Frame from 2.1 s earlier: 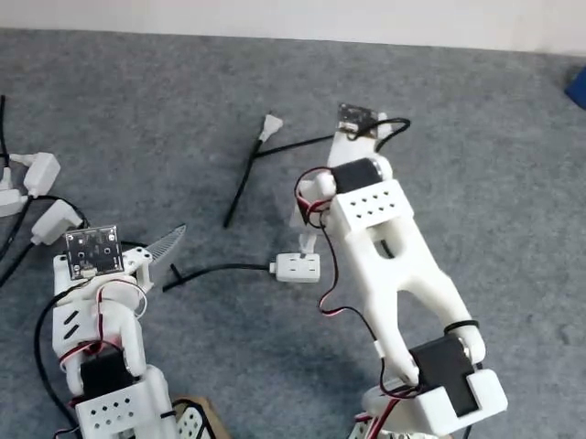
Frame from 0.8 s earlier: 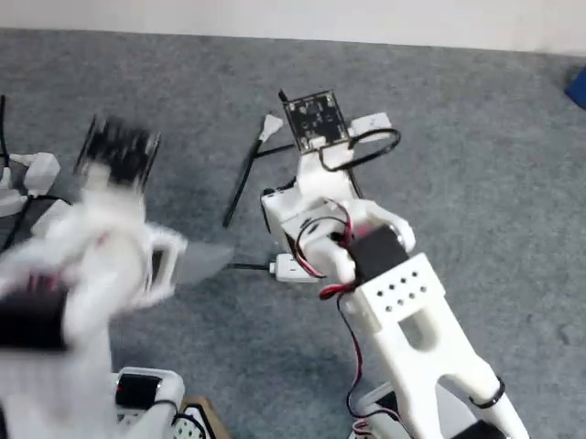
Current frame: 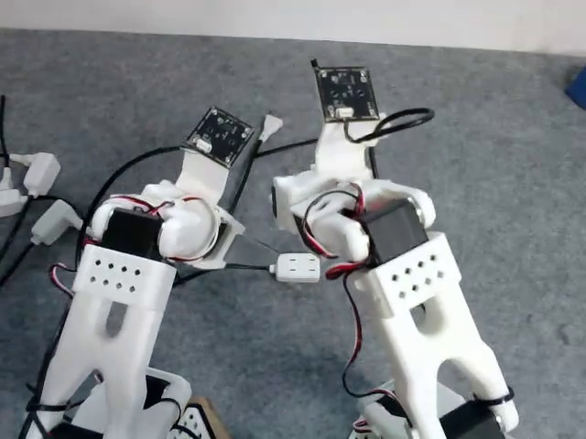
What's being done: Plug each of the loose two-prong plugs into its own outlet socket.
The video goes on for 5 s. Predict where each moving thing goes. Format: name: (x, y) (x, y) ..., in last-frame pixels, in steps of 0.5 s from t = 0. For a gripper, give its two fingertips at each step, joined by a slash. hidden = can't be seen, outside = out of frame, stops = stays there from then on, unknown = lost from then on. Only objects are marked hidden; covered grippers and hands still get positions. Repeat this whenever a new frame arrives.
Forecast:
white two-prong plug with black cord: hidden hidden hidden (311, 237) (315, 254) (313, 260) (315, 261) (316, 262) hidden hidden hidden
left gripper: (279, 252)/(209, 219) (267, 234)/(212, 212) (272, 238)/(205, 212) (204, 205)/(128, 210) (170, 198)/(99, 207) stops
right gripper: (316, 225)/(328, 223) (307, 235)/(319, 232) (306, 233)/(318, 230) (306, 237)/(318, 236) (309, 252)/(321, 252) (308, 258)/(320, 258) (309, 260)/(321, 260) (310, 262)/(322, 261) (310, 264)/(322, 262) stops

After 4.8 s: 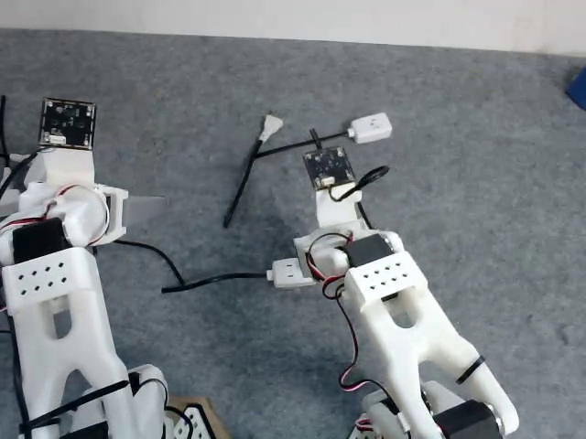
white outlet socket with black cord: (292, 273) (290, 275) (290, 277) (297, 281) (304, 285) (307, 287) (306, 285) (302, 281) stops
left gripper: (167, 198)/(95, 206) (167, 198)/(95, 206) (165, 198)/(93, 206) (163, 206)/(93, 212) (161, 213)/(93, 219) (161, 219)/(94, 224) (163, 224)/(96, 228) (159, 223)/(92, 229) stops
right gripper: (309, 266)/(321, 263) (306, 268)/(318, 264) (308, 273)/(320, 269) (315, 270)/(327, 266) (322, 267)/(334, 263) (321, 268)/(333, 264) (307, 274)/(319, 270) (294, 275)/(306, 272) (294, 262)/(306, 259) (294, 269)/(306, 266) (295, 272)/(307, 268)

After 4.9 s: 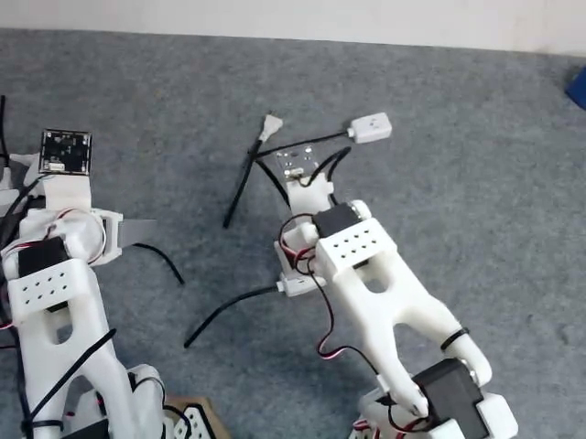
white outlet socket with black cord: (302, 280) (303, 281) (303, 281) (303, 281) (303, 281) (304, 281) (305, 281) (306, 281) (306, 281) (308, 281) (303, 265)
left gripper: (158, 221)/(92, 229) (158, 221)/(92, 229) (157, 221)/(91, 229) (157, 221)/(90, 229) (157, 221)/(90, 229) (160, 226)/(93, 231) (163, 232)/(97, 235) (203, 258)/(143, 242) (295, 338)/(262, 284) (311, 335)/(289, 273) (301, 288)/(290, 256)
right gripper: (295, 272)/(307, 268) (297, 273)/(309, 270) (296, 274)/(308, 270) (295, 275)/(307, 271) (295, 275)/(307, 272) (308, 262)/(327, 258) (325, 246)/(352, 241) (434, 223)/(463, 229) (410, 288)/(436, 294) stops

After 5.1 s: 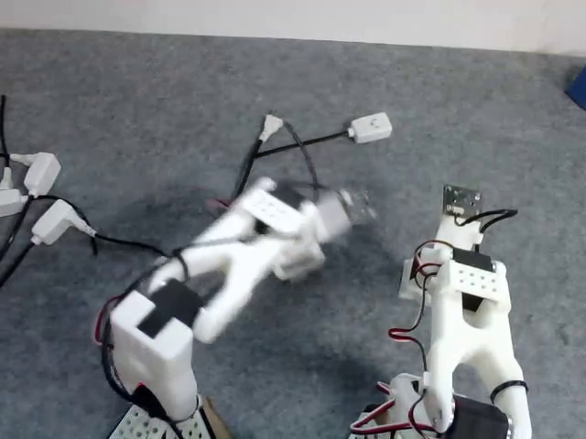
white outlet socket with black cord: (302, 261) hidden (70, 163) hidden (67, 162) stops
left gripper: (298, 276)/(289, 252) (103, 146)/(88, 133) (92, 146)/(47, 142) (142, 143)/(84, 136) (245, 179)/(201, 147) (292, 190)/(249, 150) (274, 167)/(253, 149) (257, 154)/(251, 148) (255, 154)/(249, 148) (308, 174)/(303, 167) (370, 214)/(366, 207)
right gripper: (409, 291)/(435, 296) (406, 292)/(430, 297) (404, 294)/(428, 300) (404, 290)/(429, 295) (403, 267)/(431, 270) (398, 270)/(427, 272) (395, 278)/(422, 280) (394, 278)/(421, 280) (401, 282)/(428, 284) (414, 284)/(440, 290) (450, 289)/(474, 300)

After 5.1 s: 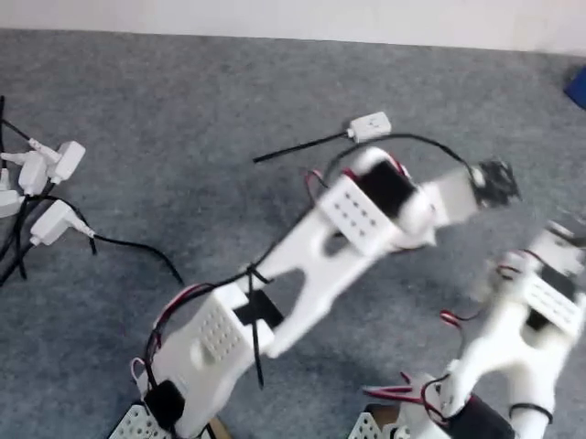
white outlet socket with black cord: (369, 128) (369, 128) (369, 128) (369, 128) (369, 128) (360, 129) (342, 127) hidden (261, 241) (238, 255) (232, 258)
left gripper: (389, 239)/(386, 230) (372, 247)/(363, 234) (285, 180)/(259, 156) (265, 175)/(240, 147) (261, 167)/(249, 150) (263, 164)/(256, 153) (261, 156)/(255, 149) (229, 219)/(224, 212) (184, 289)/(179, 281) (142, 298)/(138, 290) (177, 288)/(167, 271)
right gripper: (476, 293)/(498, 307) (498, 308)/(517, 325) (484, 300)/(505, 316) (461, 297)/(484, 310) (446, 297)/(471, 307) (439, 297)/(464, 306) (431, 299)/(456, 306) (427, 301)/(453, 309) (426, 302)/(452, 309) (418, 300)/(444, 305) (417, 300)/(442, 304)

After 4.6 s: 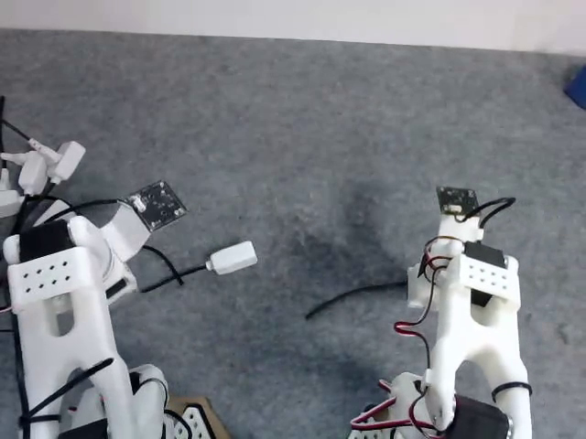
white outlet socket with black cord: (232, 258) (232, 258) (231, 255) (227, 245) (226, 240) (244, 263) (268, 294) (267, 294) (266, 297) (266, 302) (266, 302)
left gripper: (135, 297)/(130, 289) (187, 286)/(176, 267) (230, 272)/(214, 245) (228, 261)/(215, 236) (223, 260)/(211, 234) (238, 281)/(231, 254) (258, 309)/(258, 280) (255, 306)/(255, 275) (252, 303)/(251, 269) (243, 298)/(238, 262) (206, 281)/(191, 246)
right gripper: (417, 300)/(442, 305) (417, 299)/(442, 304) (417, 299)/(442, 304) (417, 299)/(442, 304) (417, 299)/(442, 304) (416, 299)/(442, 304) (411, 300)/(437, 304) (385, 303)/(412, 302) (374, 294)/(401, 297) (379, 280)/(402, 293) (413, 269)/(423, 294)

